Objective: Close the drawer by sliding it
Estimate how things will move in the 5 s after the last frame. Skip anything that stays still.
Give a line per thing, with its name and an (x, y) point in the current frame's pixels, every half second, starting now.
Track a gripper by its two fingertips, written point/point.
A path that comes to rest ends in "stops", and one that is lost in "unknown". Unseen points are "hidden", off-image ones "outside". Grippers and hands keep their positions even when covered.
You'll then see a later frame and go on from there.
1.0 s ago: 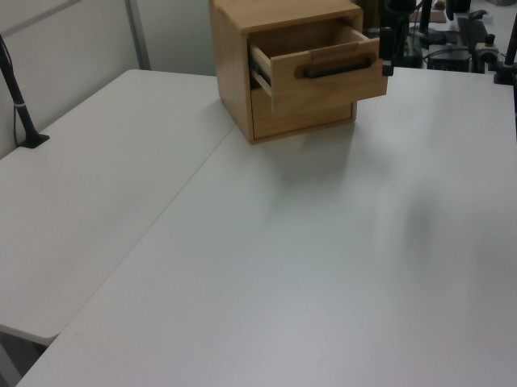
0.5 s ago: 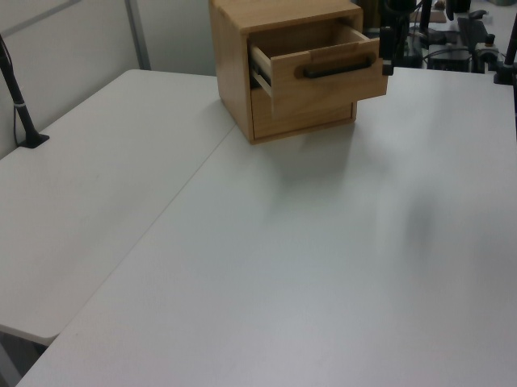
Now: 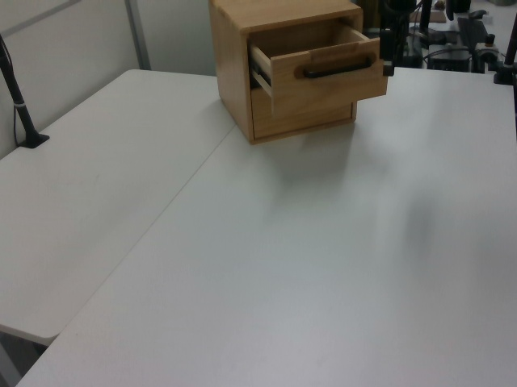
wooden drawer with black handle: (320, 67) (320, 67) (320, 67) (320, 67) (320, 67) (320, 67) (319, 66) (315, 63) (308, 59) (304, 54) (304, 53)
gripper: (397, 61)/(389, 76) (393, 73)/(393, 74) (391, 77)/(391, 78) (372, 90)/(371, 90) (345, 103)/(343, 103) (336, 103)/(334, 103) (332, 100)/(330, 100) (336, 90)/(335, 91) (326, 78)/(325, 78) (316, 60)/(315, 60) (315, 59)/(314, 59)

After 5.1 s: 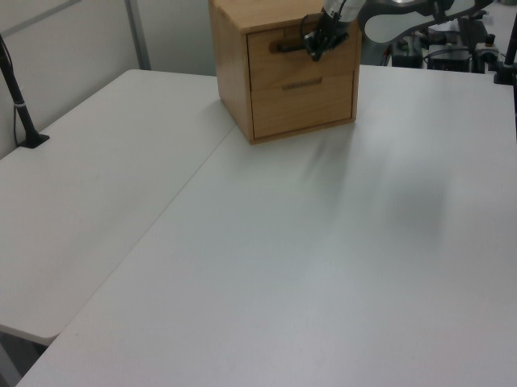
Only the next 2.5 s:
gripper: (314, 59)/(313, 59) (310, 59)/(309, 59) (305, 63)/(304, 63) (316, 84)/(315, 85) (366, 78)/(366, 78) (390, 67)/(388, 71)

